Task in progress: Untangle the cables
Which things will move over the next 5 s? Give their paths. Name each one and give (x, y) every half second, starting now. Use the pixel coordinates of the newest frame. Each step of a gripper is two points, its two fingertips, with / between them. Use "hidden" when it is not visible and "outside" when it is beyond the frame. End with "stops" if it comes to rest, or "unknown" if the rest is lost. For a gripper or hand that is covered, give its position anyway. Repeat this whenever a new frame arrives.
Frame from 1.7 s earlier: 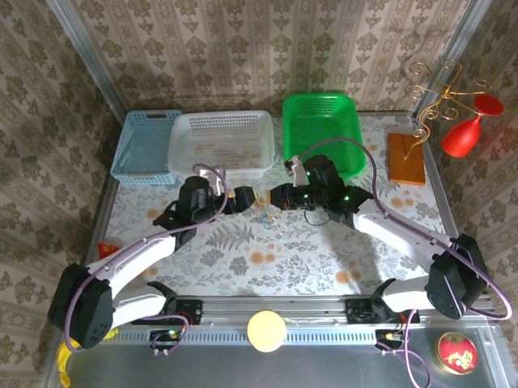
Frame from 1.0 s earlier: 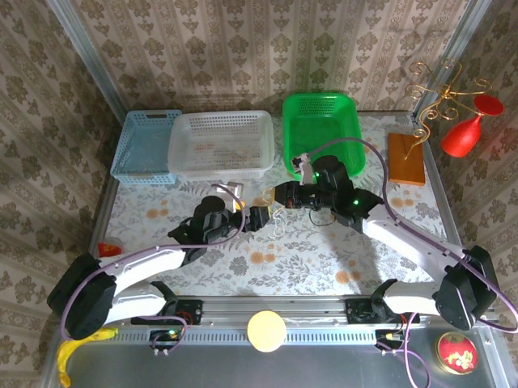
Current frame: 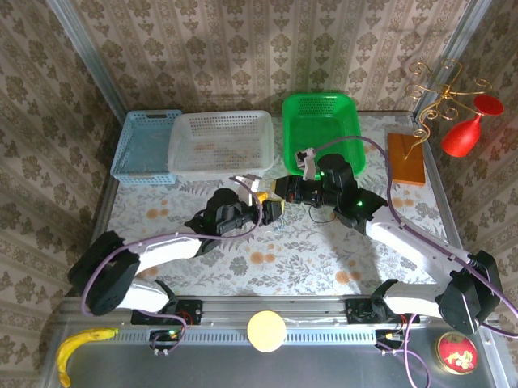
yellow cable: (278, 196) (282, 182) (287, 168) (291, 157) (293, 150) (296, 142) (295, 140) (294, 139) (258, 160) (236, 173) (236, 175)
white plastic basket: (221, 144) (221, 144) (221, 144) (221, 144) (221, 144) (221, 144) (222, 147) (223, 150) (225, 155) stops
robot's left gripper: (268, 194)/(282, 201) (276, 205)/(277, 206) (255, 194)/(270, 199) (216, 161)/(236, 160) (214, 166)/(235, 162) (212, 169)/(232, 163) (224, 146)/(245, 141) (246, 170)/(266, 168) (234, 148)/(254, 144) (213, 160)/(234, 155) (215, 180)/(236, 175)
robot's right gripper: (272, 186)/(272, 186) (279, 162)/(279, 162) (290, 152)/(290, 152) (293, 157)/(293, 157) (298, 141)/(299, 141) (298, 139)/(298, 139) (296, 140)/(297, 140) (293, 138)/(294, 138) (283, 134)/(283, 134) (239, 151)/(250, 151) (259, 167)/(271, 167)

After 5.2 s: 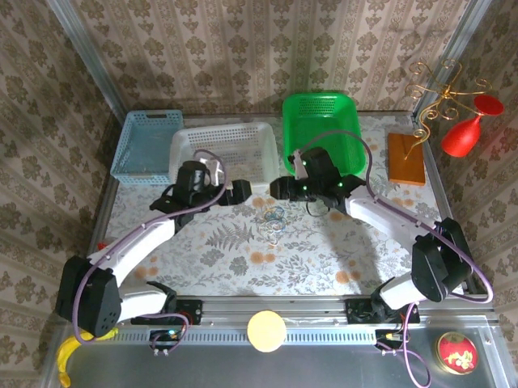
yellow cable: (267, 217) (267, 217) (267, 217) (267, 217) (267, 217) (268, 206) (269, 192) (271, 177) (244, 153) (223, 149) (220, 168)
blue cable: (275, 217) (275, 217) (275, 217) (275, 217) (275, 217) (275, 221) (277, 218) (279, 212) (285, 209) (289, 204) (291, 197)
robot's left gripper: (227, 188)/(249, 187) (254, 211)/(269, 214) (263, 206)/(274, 209) (265, 205)/(272, 207) (267, 207)/(273, 209) (269, 203)/(269, 203) (272, 190)/(272, 190) (274, 172)/(274, 172) (241, 145)/(241, 145) (222, 142)/(222, 142) (212, 151)/(233, 151)
robot's right gripper: (271, 190)/(283, 190) (290, 202)/(302, 204) (298, 207)/(310, 209) (296, 206)/(307, 208) (295, 205)/(307, 207) (290, 207)/(302, 208) (277, 205)/(289, 206) (279, 204)/(282, 205) (287, 209)/(287, 209) (292, 204)/(293, 204) (292, 199)/(292, 199)

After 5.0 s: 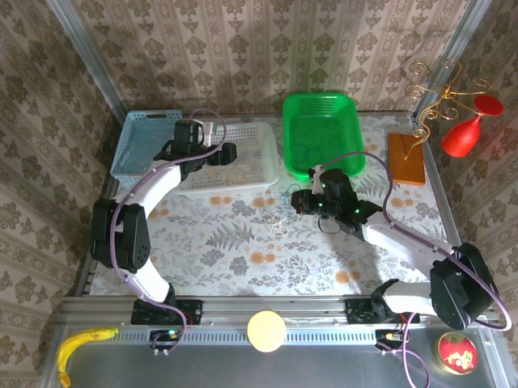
blue cable: (291, 197) (282, 180) (281, 181) (290, 170) (299, 159) (309, 152) (308, 154) stops
robot's left gripper: (212, 151)/(233, 151) (215, 164)/(238, 168) (226, 165)/(247, 168) (245, 170)/(264, 174) (248, 174)/(268, 178) (243, 177)/(265, 181) (243, 177)/(265, 182) (236, 179)/(260, 182) stops
robot's right gripper: (291, 198)/(292, 198) (286, 177)/(286, 177) (285, 174)/(286, 174) (286, 172)/(287, 172) (297, 156)/(297, 156) (315, 142)/(315, 142) (305, 145)/(318, 148) (285, 202)/(298, 201) (279, 225)/(292, 223) (280, 228)/(293, 226) (283, 223)/(283, 223)

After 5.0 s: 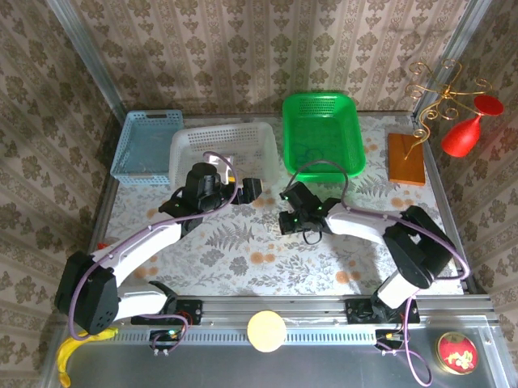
white cable: (278, 223) (287, 192) (285, 191) (282, 188) (284, 185) (286, 178) (285, 181) (281, 182) (262, 168) (281, 179) (283, 178)
robot's left gripper: (236, 179)/(259, 182) (237, 183)/(260, 185) (248, 179)/(263, 180) (264, 179)/(273, 180) (275, 181)/(275, 181) (256, 171)/(256, 171) (244, 168)/(244, 168) (241, 165)/(241, 165) (252, 150)/(252, 150) (262, 155)/(262, 155) (270, 156)/(270, 156)
robot's right gripper: (283, 224)/(283, 224) (293, 190)/(294, 190) (290, 188)/(291, 188) (288, 184)/(288, 184) (289, 183)/(289, 183) (326, 186)/(326, 186) (329, 186)/(329, 187) (324, 191)/(325, 191) (319, 195)/(327, 199) (307, 166)/(317, 167) (283, 171)/(292, 167)

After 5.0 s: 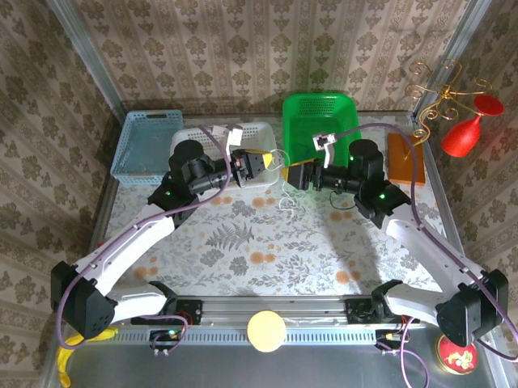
white cable: (283, 178) (292, 176) (300, 184) (299, 189) (297, 193) (292, 198) (294, 192) stops
robot's left gripper: (270, 156)/(271, 156) (265, 157)/(265, 157) (246, 162)/(259, 164) (260, 166)/(273, 172) (273, 165)/(287, 175) (269, 166)/(284, 174) (274, 179)/(280, 182) (272, 187)/(275, 189) (259, 181)/(268, 186) (267, 179)/(274, 185) (276, 184)/(281, 189)
robot's right gripper: (282, 171)/(292, 167) (294, 164)/(294, 164) (301, 168)/(302, 168) (300, 173)/(301, 173) (296, 177)/(296, 176) (288, 183)/(289, 183) (291, 174)/(291, 174) (296, 165)/(296, 165) (295, 169)/(296, 169) stops

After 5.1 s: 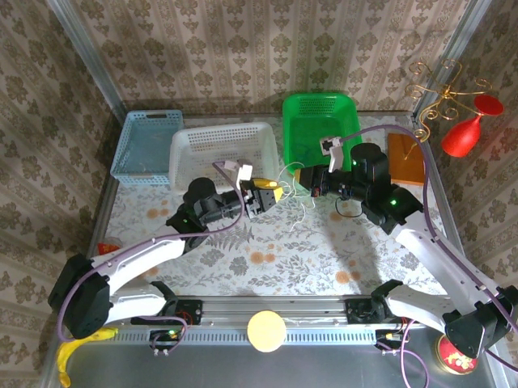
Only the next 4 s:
white cable: (294, 192) (298, 189) (304, 186) (303, 184) (284, 173) (234, 143) (166, 100) (137, 110) (140, 128)
robot's left gripper: (277, 184)/(282, 189) (280, 191)/(280, 191) (271, 189)/(271, 189) (254, 179)/(254, 179) (243, 144)/(243, 144) (203, 86)/(203, 86) (122, 41)/(122, 41) (98, 56)/(98, 56) (127, 111)/(140, 107)
robot's right gripper: (296, 173)/(296, 173) (296, 172)/(297, 172) (326, 165)/(327, 165) (328, 173)/(329, 173) (308, 192)/(309, 192) (303, 194)/(313, 195) (303, 193)/(314, 193) stops

